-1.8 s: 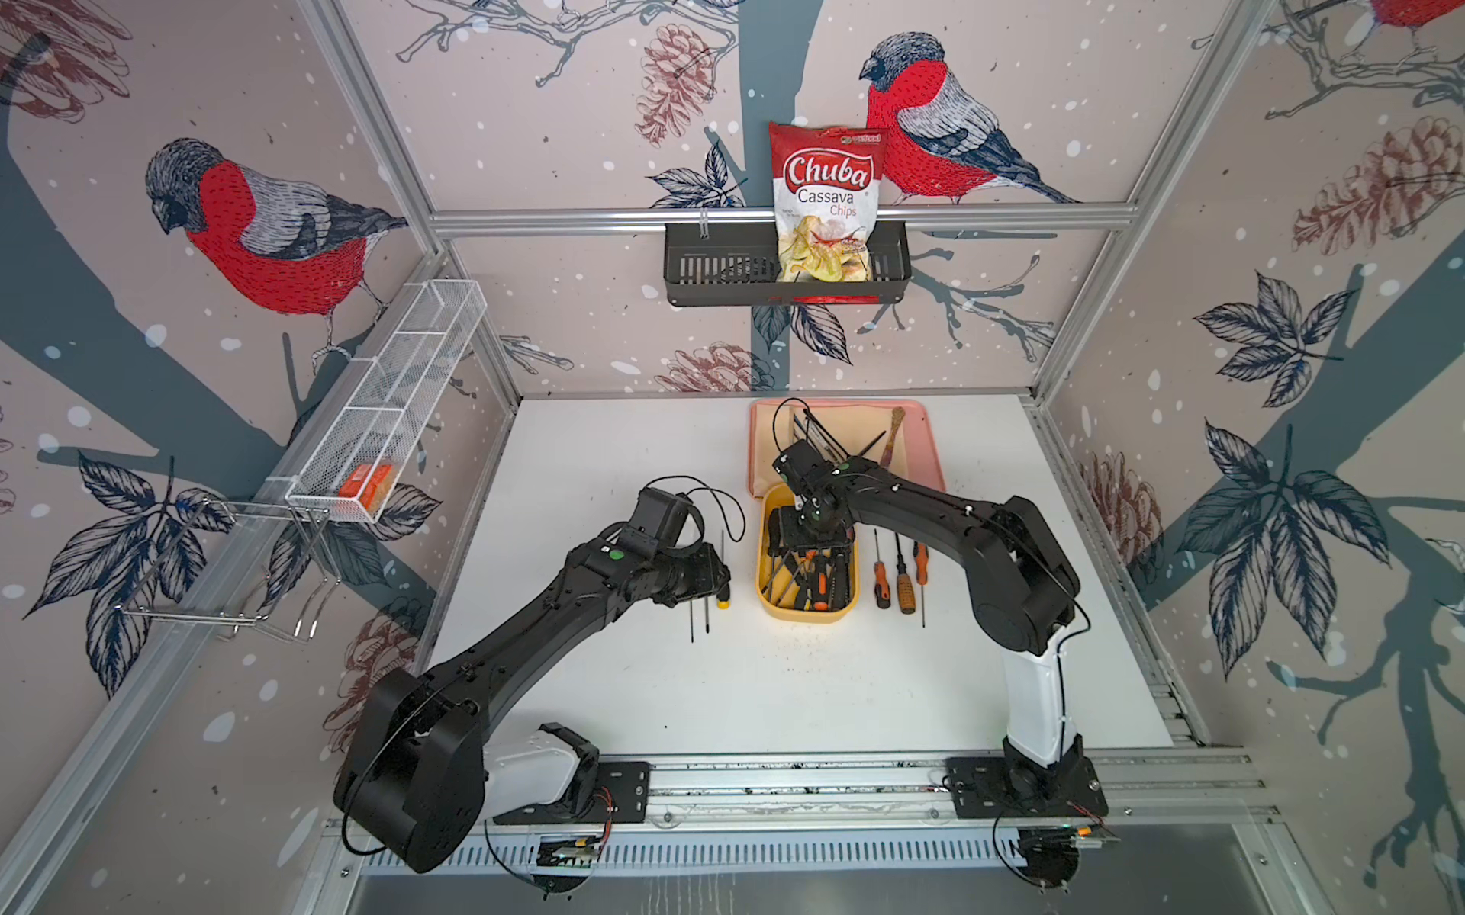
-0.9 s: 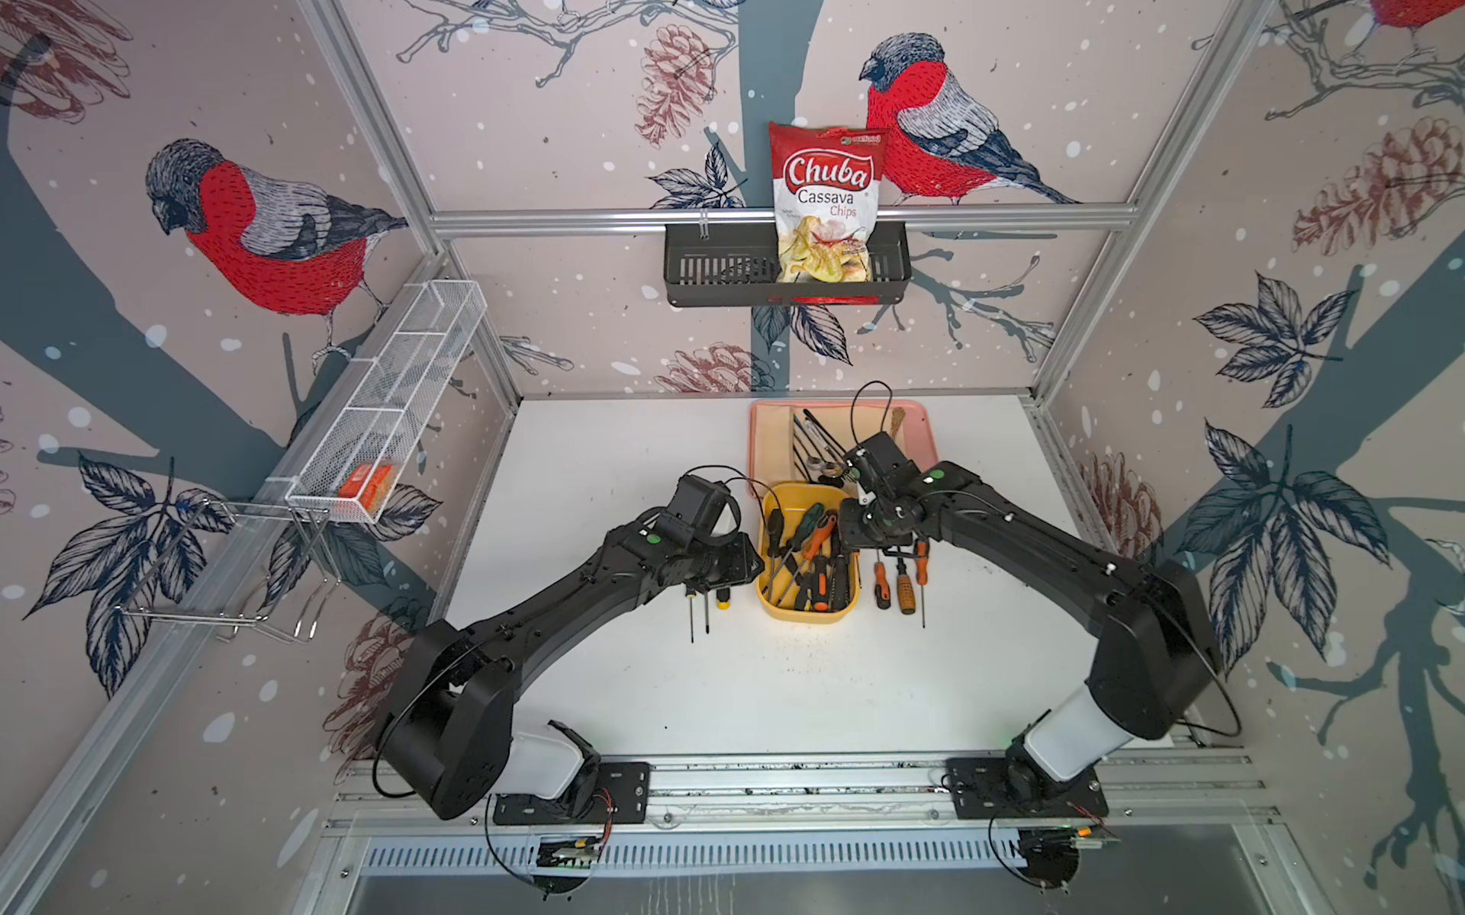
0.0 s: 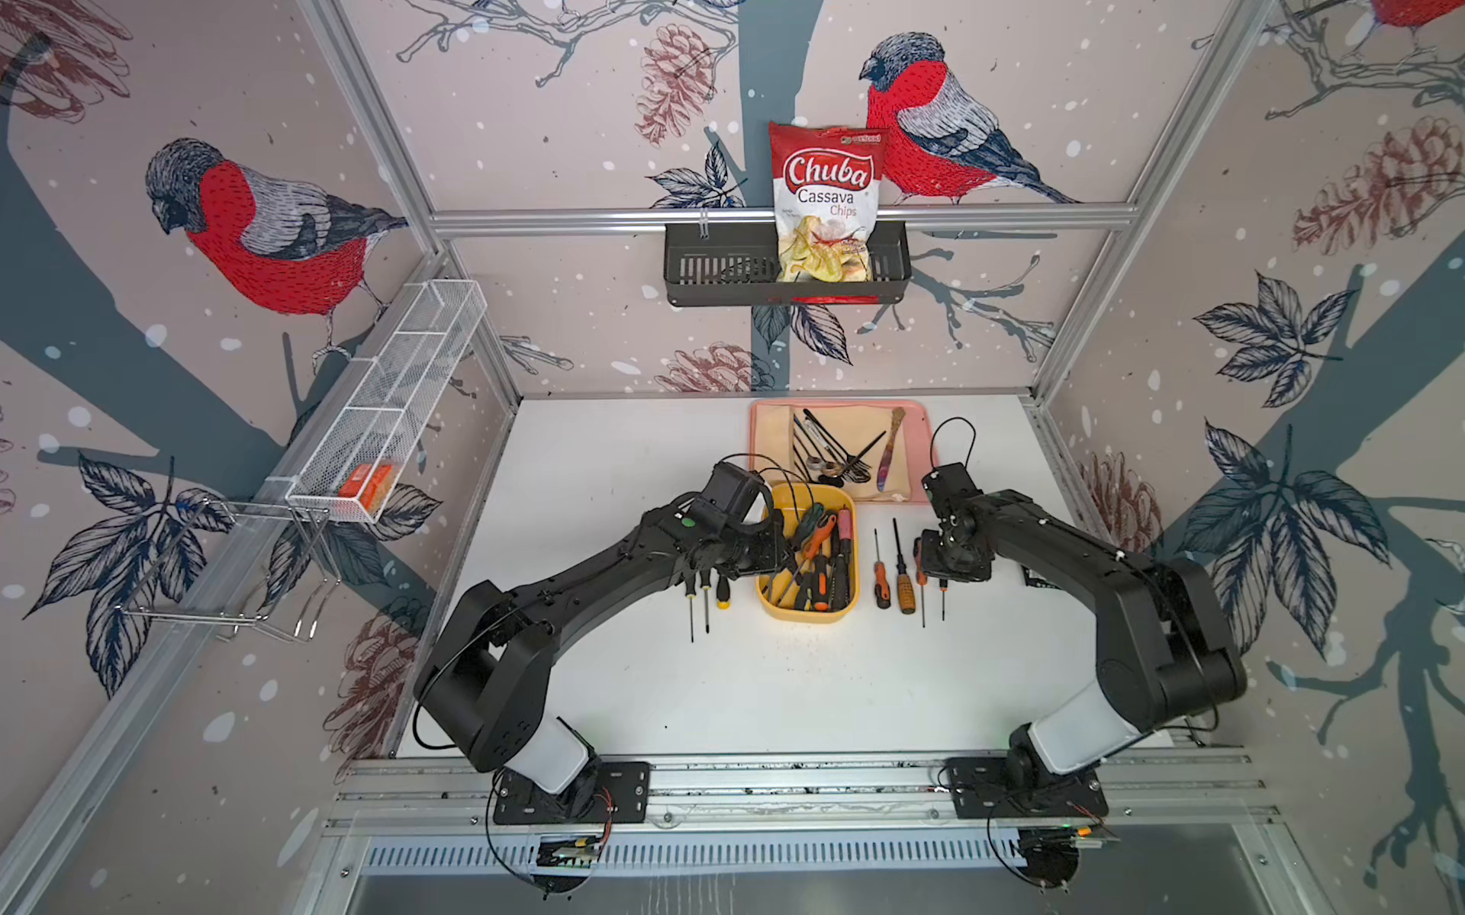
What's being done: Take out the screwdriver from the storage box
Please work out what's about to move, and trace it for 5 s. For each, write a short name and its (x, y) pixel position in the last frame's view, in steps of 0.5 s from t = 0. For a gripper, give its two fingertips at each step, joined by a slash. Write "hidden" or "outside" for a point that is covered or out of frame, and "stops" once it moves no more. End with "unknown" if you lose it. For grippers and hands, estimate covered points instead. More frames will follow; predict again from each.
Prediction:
long green and black screwdriver: (794, 544) (794, 544) (794, 544) (794, 544) (794, 544) (794, 544) (793, 544) (783, 535) (741, 541) (689, 573) (671, 591)
robot's left gripper: (778, 559)/(793, 558) (778, 560)/(793, 558) (782, 553)/(798, 551) (789, 538)/(806, 538) (792, 526)/(810, 528) (787, 532)/(806, 536) (793, 538)/(804, 541) (793, 520)/(805, 522) (765, 523)/(778, 524) (686, 558)/(699, 557) (668, 576)/(680, 575)
robot's right gripper: (940, 571)/(945, 572) (934, 579)/(943, 580) (934, 559)/(949, 562) (918, 546)/(935, 550) (904, 569)/(923, 573) (902, 573)/(921, 577) (903, 573)/(921, 578) (895, 572)/(912, 575) (865, 563)/(881, 564) (835, 565)/(851, 565) (831, 566)/(847, 566)

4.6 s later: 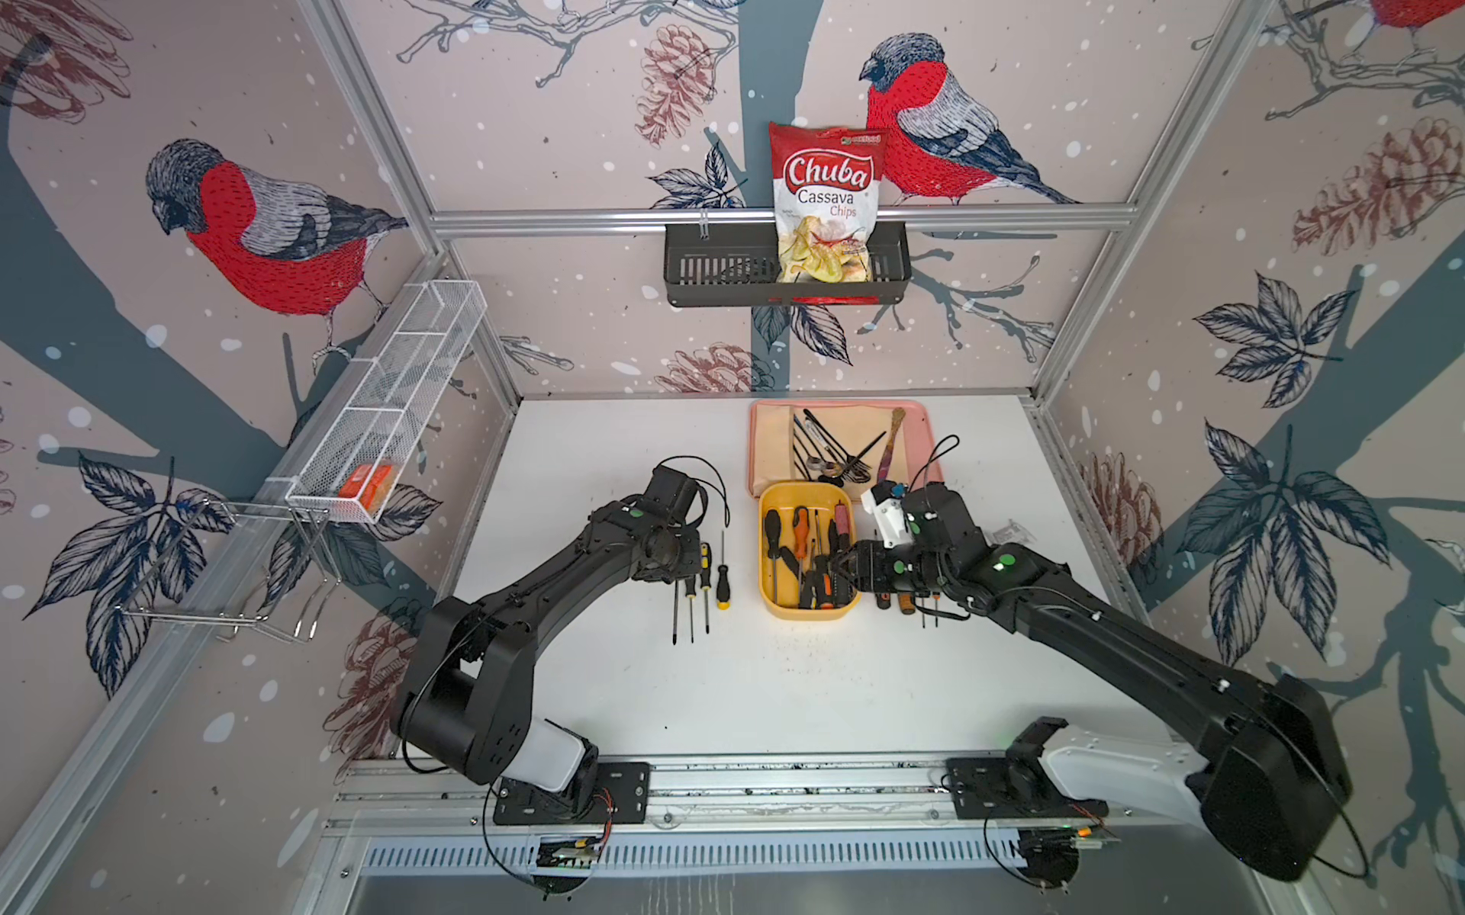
long orange screwdriver: (803, 551) (803, 551) (803, 551) (803, 551) (803, 551) (803, 551) (803, 551) (805, 551) (824, 551) (872, 551) (927, 573)
robot's left gripper: (674, 565)/(687, 564) (667, 578)/(679, 576) (665, 584)/(681, 582) (665, 572)/(683, 569) (687, 560)/(707, 557) (700, 557)/(720, 554) (708, 559)/(727, 556) (708, 561)/(728, 558) (708, 564)/(728, 560) (732, 558)/(752, 555) (753, 556)/(773, 555)
robot's right gripper: (832, 565)/(848, 566) (830, 566)/(847, 567) (830, 566)/(846, 567) (826, 554)/(844, 555) (813, 533)/(833, 536) (800, 526)/(820, 529) (793, 529)/(813, 531) (794, 540)/(810, 541) (797, 538)/(806, 539) (830, 522)/(840, 523) (939, 559)/(950, 561)

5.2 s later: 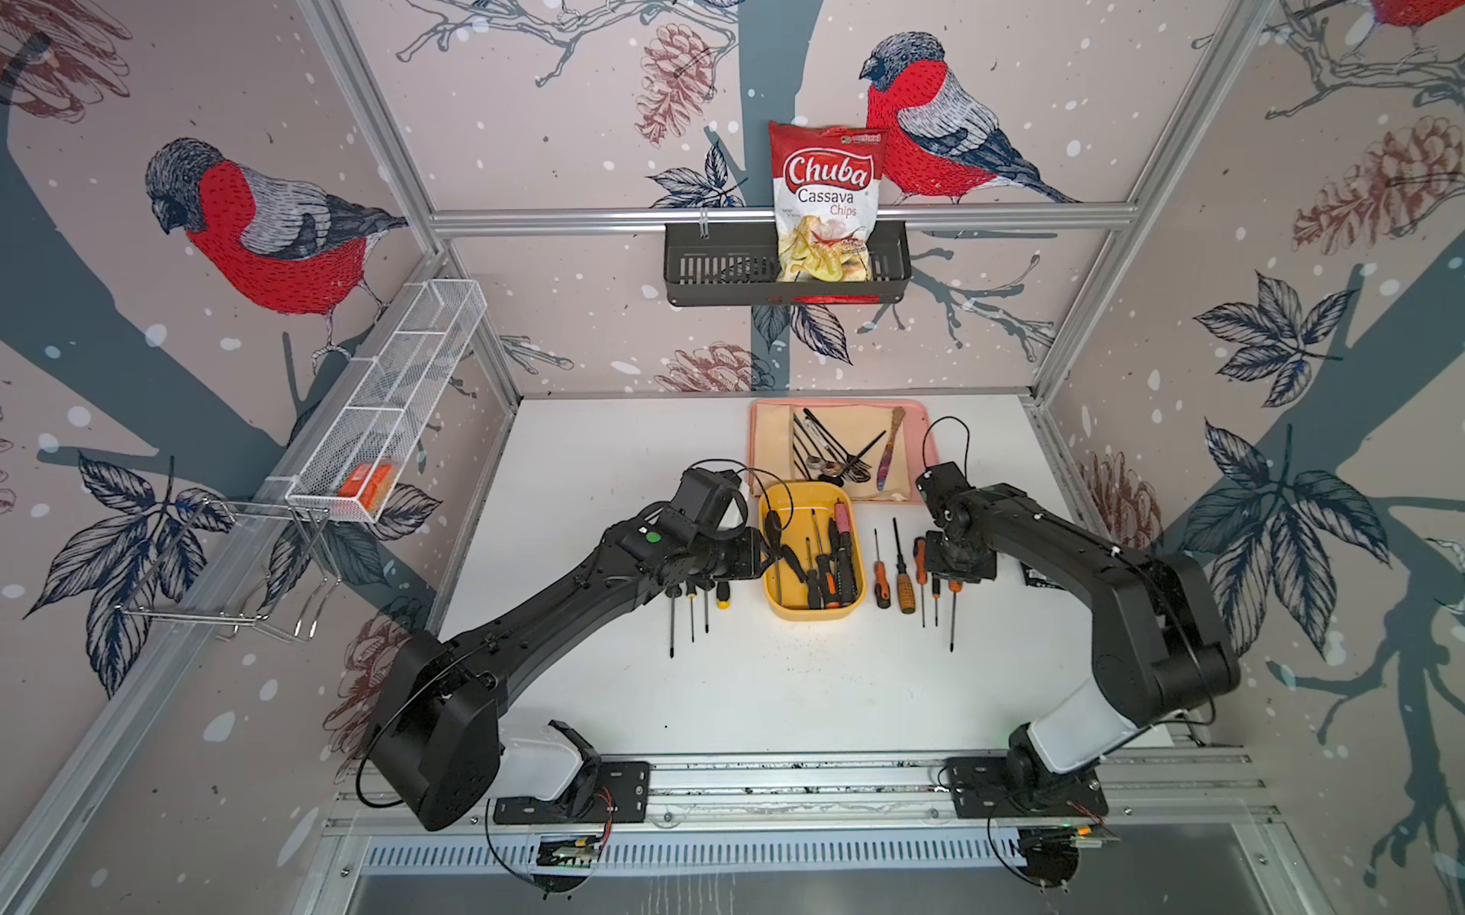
black screwdriver: (801, 570) (801, 570) (801, 570) (801, 570) (801, 570) (801, 570) (801, 570) (801, 570) (797, 555) (771, 548) (711, 557)
robot's left gripper: (754, 559)/(774, 558) (749, 562)/(769, 561) (749, 563)/(769, 562) (756, 552)/(776, 550) (786, 543)/(806, 540) (790, 562)/(810, 558) (790, 568)/(807, 564) (794, 566)/(803, 564) (797, 547)/(805, 545) (782, 528)/(790, 528) (712, 546)/(721, 546)
robot's right gripper: (950, 573)/(961, 574) (947, 576)/(958, 577) (939, 571)/(955, 573) (936, 544)/(953, 546) (906, 544)/(922, 547) (879, 557)/(894, 558) (879, 564)/(894, 564) (879, 567)/(894, 568) (877, 566)/(892, 568) (855, 568)/(869, 569) (811, 573)/(825, 573)

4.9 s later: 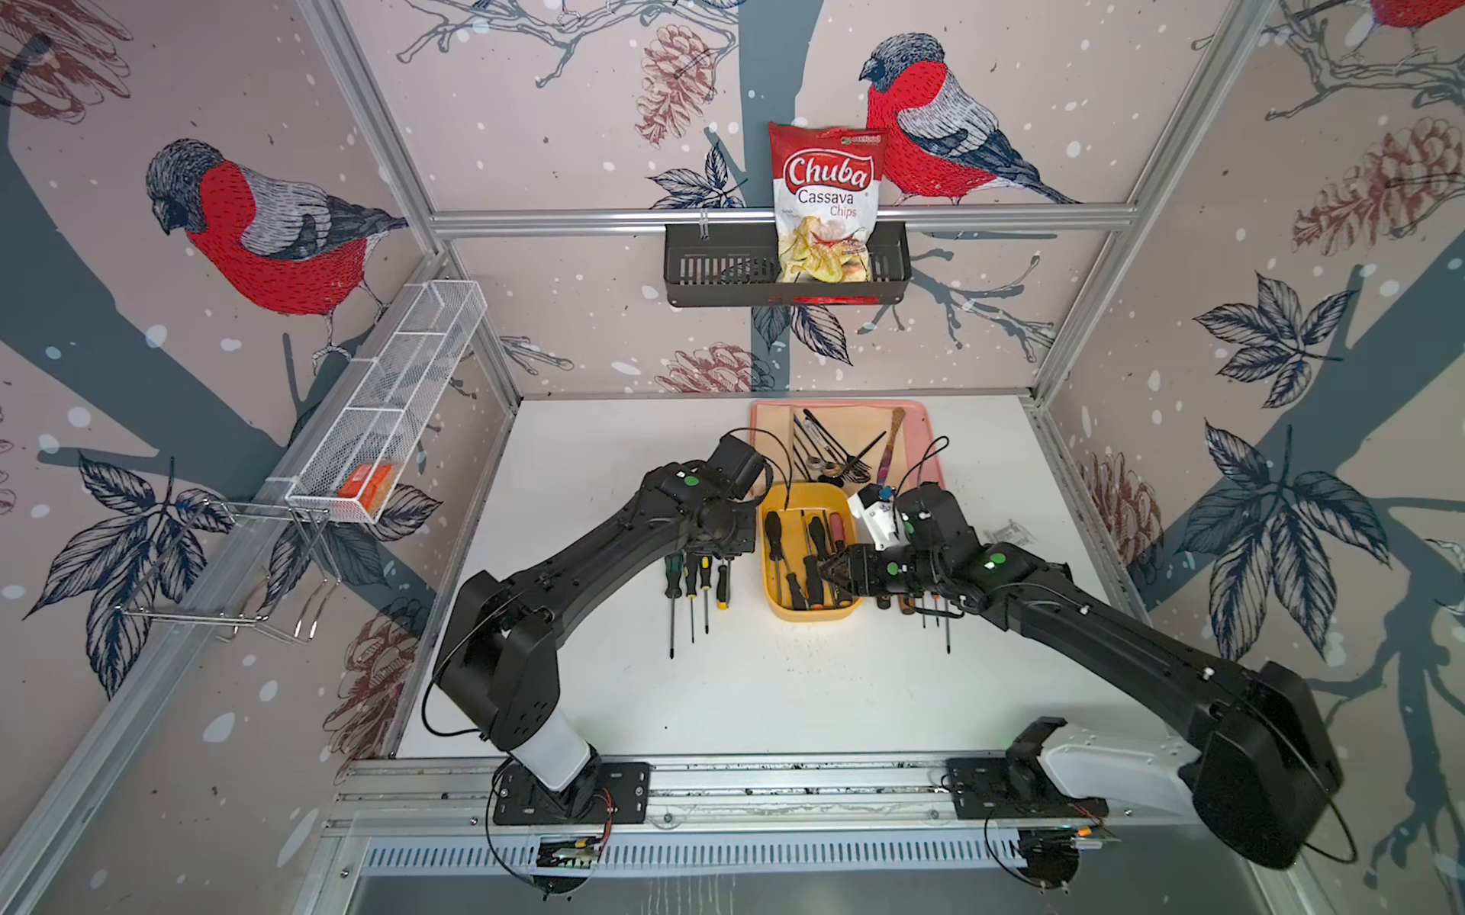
black screwdriver: (723, 551) (664, 581) (650, 588) stops
thick black screwdriver with orange cap: (813, 565) (813, 565) (813, 565) (813, 565) (813, 565) (813, 565) (813, 565) (813, 565) (813, 563) (815, 556) (848, 547)
robot's left gripper: (726, 540)/(735, 540) (660, 564)/(669, 564) (646, 574)/(655, 574) (649, 585)/(657, 585) (646, 584)/(660, 584) (653, 569)/(667, 568) (695, 554)/(712, 553) (717, 558)/(735, 556) (716, 564)/(734, 562) (718, 564)/(735, 561) (746, 560)/(763, 558)
robot's right gripper: (820, 572)/(834, 572) (788, 580)/(801, 579) (782, 580)/(796, 579) (785, 578)/(799, 578) (788, 576)/(803, 575) (796, 559)/(813, 559) (811, 548)/(831, 550) (802, 554)/(822, 554) (803, 566)/(815, 566) (805, 553)/(815, 553) (842, 535)/(852, 535)

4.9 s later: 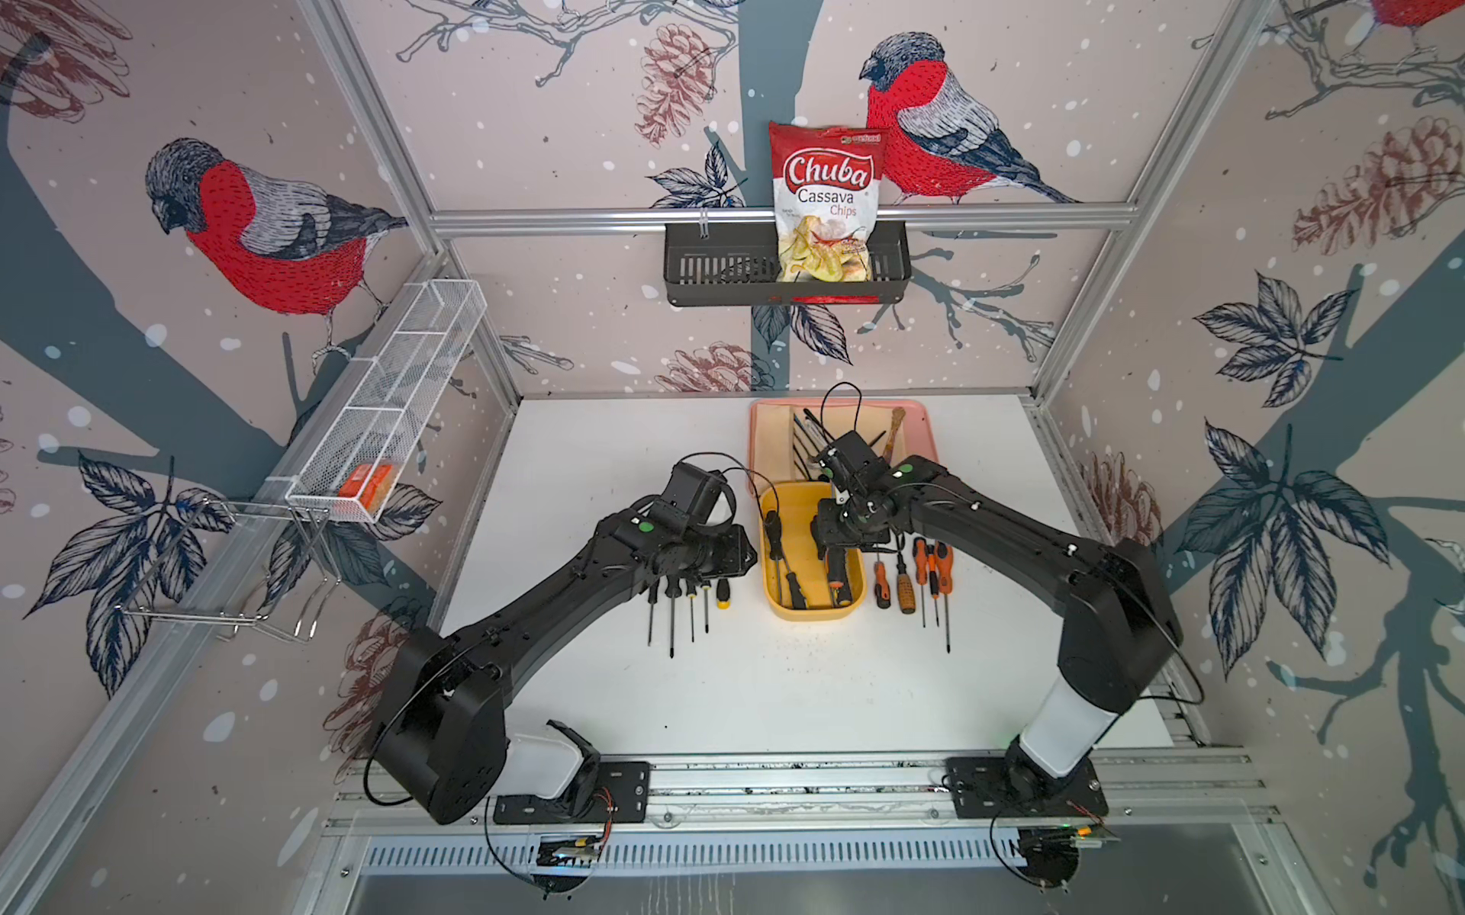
thick black screwdriver with orange cap: (835, 544) (897, 556) (874, 565) stops
robot's left gripper: (739, 560)/(756, 558) (772, 565)/(789, 564) (777, 570)/(795, 569) (775, 571)/(793, 571) (774, 570)/(791, 570) (775, 567)/(793, 566) (779, 551)/(797, 550) (777, 537)/(797, 534) (770, 539)/(792, 536) (768, 549)/(787, 547) (774, 548)/(783, 548)
robot's right gripper: (828, 535)/(838, 535) (890, 547)/(901, 548) (869, 557)/(879, 558) (863, 568)/(873, 568) (860, 570)/(873, 570) (866, 555)/(881, 556) (875, 553)/(892, 554) (861, 560)/(878, 559) (860, 572)/(875, 571) stops

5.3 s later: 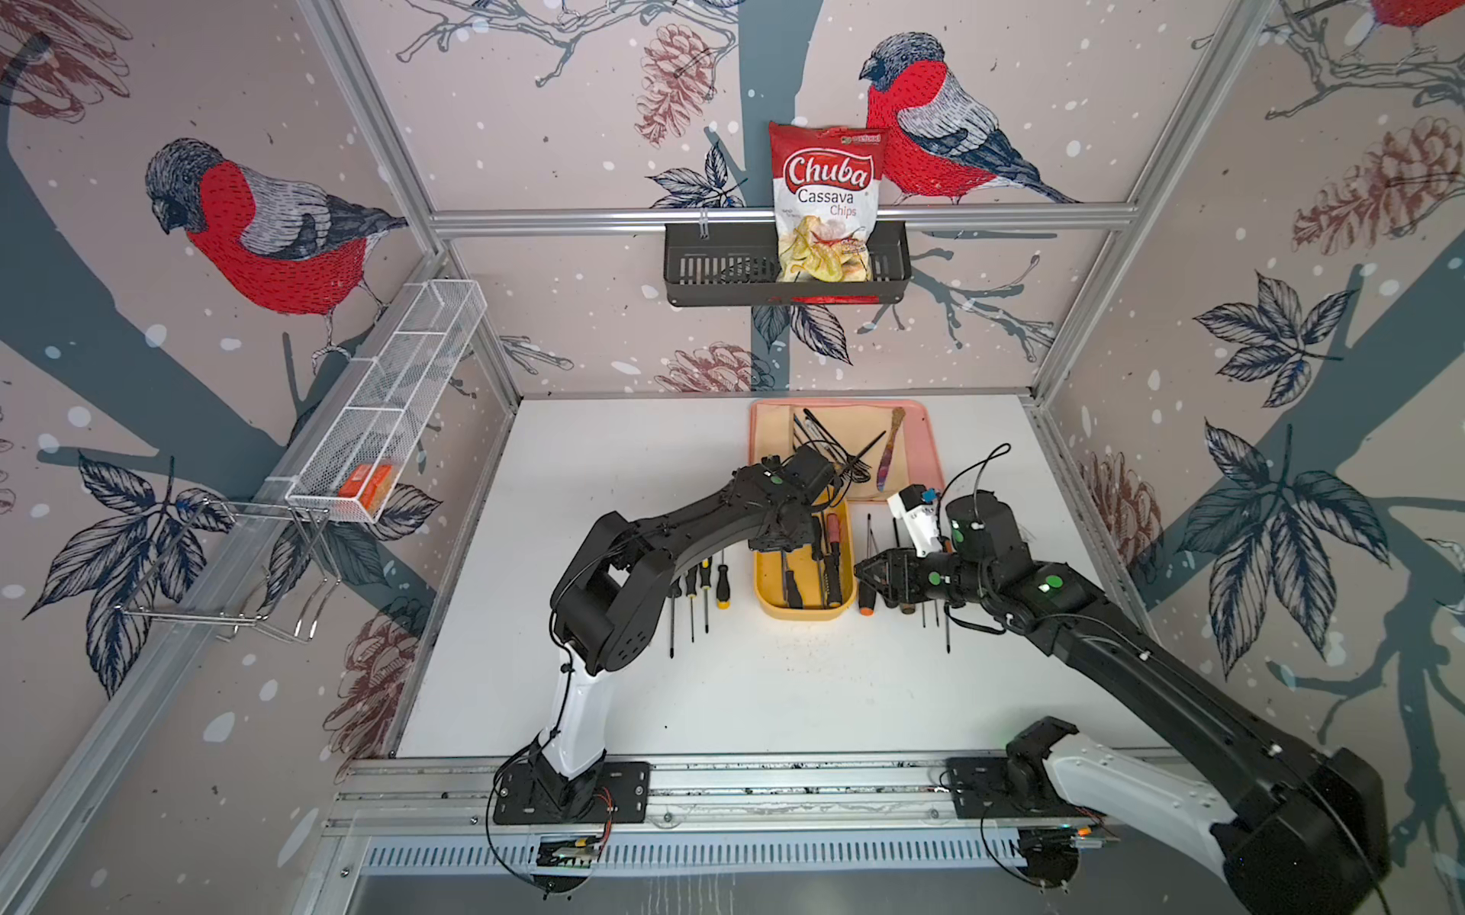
long black screwdriver: (776, 547) (750, 546) (673, 566) (636, 586) (629, 597) stops
robot's left gripper: (777, 537)/(788, 536) (761, 532)/(772, 531) (672, 551)/(683, 549) (625, 582)/(636, 581) (625, 591)/(636, 590) (624, 593)/(639, 591) (624, 585)/(643, 582) (664, 560)/(684, 557) (696, 568)/(717, 565) stops
robot's right gripper: (855, 570)/(871, 568) (835, 575)/(850, 572) (795, 574)/(810, 571) (782, 576)/(797, 573) (783, 576)/(799, 573) (783, 575)/(799, 573) (786, 565)/(803, 562) (806, 544)/(827, 545) (790, 561)/(812, 561) (775, 578)/(796, 576) (781, 585)/(789, 584)

